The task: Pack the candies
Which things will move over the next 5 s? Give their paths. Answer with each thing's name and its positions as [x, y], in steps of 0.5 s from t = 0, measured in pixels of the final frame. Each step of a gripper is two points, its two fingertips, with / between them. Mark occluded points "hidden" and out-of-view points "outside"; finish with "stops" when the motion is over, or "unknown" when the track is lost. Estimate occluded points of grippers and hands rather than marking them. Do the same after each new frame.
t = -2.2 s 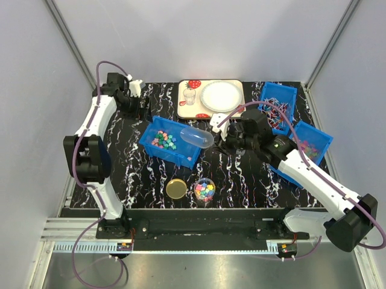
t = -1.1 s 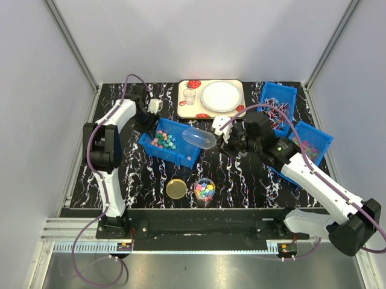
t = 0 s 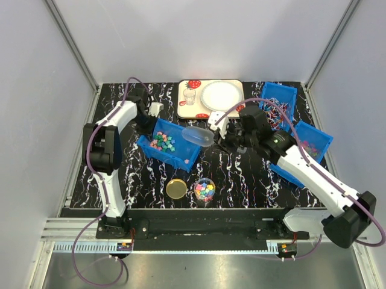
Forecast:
blue bin of star candies: [170, 144] [175, 140] [179, 140] [181, 143] [181, 143] [178, 140] [176, 137] stops
clear plastic scoop: [209, 140] [208, 142] [202, 138] [193, 129] [190, 134] [208, 137] [229, 136] [231, 139] [224, 143] [226, 140] [231, 135]
robot's left gripper: [151, 141]/[152, 141] [157, 138]/[158, 138] [161, 137]/[162, 138] [167, 145]/[167, 145] [162, 142]/[163, 142] [162, 139]/[163, 139] [157, 139]/[158, 139] stops
robot's right gripper: [213, 146]/[216, 140] [213, 147]/[214, 141] [211, 141]/[211, 135] [202, 129]/[202, 123] [202, 131]/[202, 126] [208, 141]/[207, 135] [222, 131]/[222, 125] [242, 161]/[243, 156] [226, 149]/[228, 144] [226, 147]/[228, 141] [239, 140]/[241, 133]

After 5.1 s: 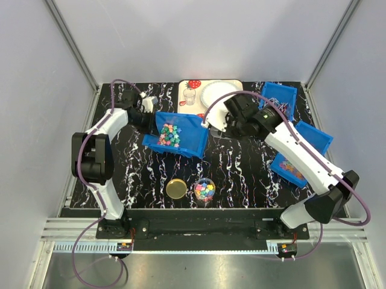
blue bin of star candies: [176, 134] [177, 137] [178, 140] [178, 141] [178, 141] [177, 142] [176, 144] stops
clear plastic scoop: [232, 134] [207, 135] [186, 137] [180, 141] [179, 139] [184, 143] [180, 145] [175, 147] [179, 148] stops
robot's right gripper: [236, 137]/[238, 130] [211, 139]/[211, 133] [192, 136]/[191, 130] [197, 142]/[195, 136] [194, 137]/[192, 132] [205, 141]/[203, 135] [197, 146]/[195, 141] [191, 150]/[189, 145] [193, 155]/[193, 150] [190, 158]/[191, 153] [185, 158]/[187, 153]

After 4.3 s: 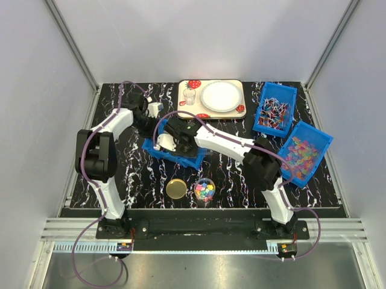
clear plastic scoop: [181, 149] [179, 149] [178, 150] [179, 146] [186, 140] [195, 136] [216, 163] [224, 181] [221, 185] [220, 184] [221, 174]
robot's right gripper: [192, 157]/[193, 151] [186, 158]/[187, 153] [184, 158]/[186, 152] [182, 153]/[184, 148] [188, 144]/[191, 139] [199, 140]/[202, 134] [227, 170]/[228, 164] [237, 185]/[236, 179] [235, 182]/[234, 176] [235, 182]/[234, 175] [240, 167]/[240, 161]

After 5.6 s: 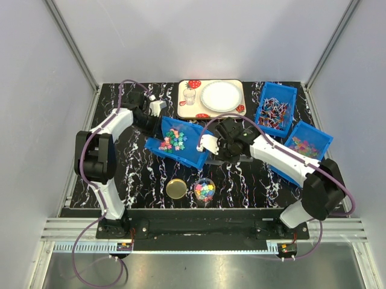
blue bin of star candies: [179, 142] [180, 142] [179, 144] [179, 147] [178, 143] [177, 136] [176, 133] [176, 132] [175, 132] [174, 136] [172, 138]
clear plastic scoop: [223, 159] [226, 156] [237, 152] [239, 138] [226, 131] [209, 135] [192, 134] [181, 135] [178, 137] [175, 140] [176, 143]
robot's left gripper: [163, 140]/[164, 141] [165, 140]/[166, 140] [164, 140]/[165, 141] [167, 135]/[167, 136] [166, 129]/[166, 130] [159, 131]/[160, 131] [157, 129]/[158, 130] [157, 129]/[158, 130] [156, 130]/[157, 130] [155, 134]/[155, 134] [151, 136]/[152, 136]
robot's right gripper: [228, 162]/[229, 157] [225, 158]/[226, 152] [238, 157]/[239, 151] [246, 144]/[248, 137] [241, 134]/[244, 127] [219, 140]/[219, 133] [206, 131]/[205, 125] [198, 133]/[196, 127] [194, 138]/[192, 132] [189, 144]/[187, 138] [186, 151]/[187, 145]

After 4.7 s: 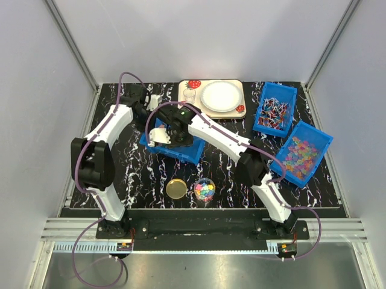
clear plastic scoop: [175, 141] [176, 143] [174, 140] [176, 136] [178, 133] [184, 133] [187, 134] [188, 133] [191, 134] [197, 135] [202, 138]
robot's right gripper: [188, 146]/[187, 141] [184, 151]/[185, 145] [178, 149]/[179, 144] [178, 147]/[180, 143] [182, 139]/[184, 133] [191, 138]/[193, 132] [192, 138]/[194, 133] [193, 138]/[195, 133] [196, 137]/[198, 132] [202, 139]/[205, 134] [208, 143]/[210, 137]

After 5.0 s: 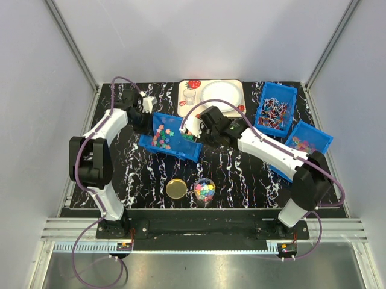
clear plastic scoop: [203, 138] [196, 150] [204, 150] [211, 153] [216, 161] [221, 171] [226, 181] [224, 185] [221, 185] [218, 187] [221, 187]
robot's right gripper: [208, 143]/[210, 137] [209, 152]/[210, 146] [213, 149]/[214, 143] [219, 154]/[220, 148] [224, 163]/[225, 157] [233, 177]/[233, 171] [236, 182]/[235, 176] [238, 185]/[237, 179] [236, 183]/[235, 177] [234, 181]/[232, 175] [237, 180]/[235, 174]

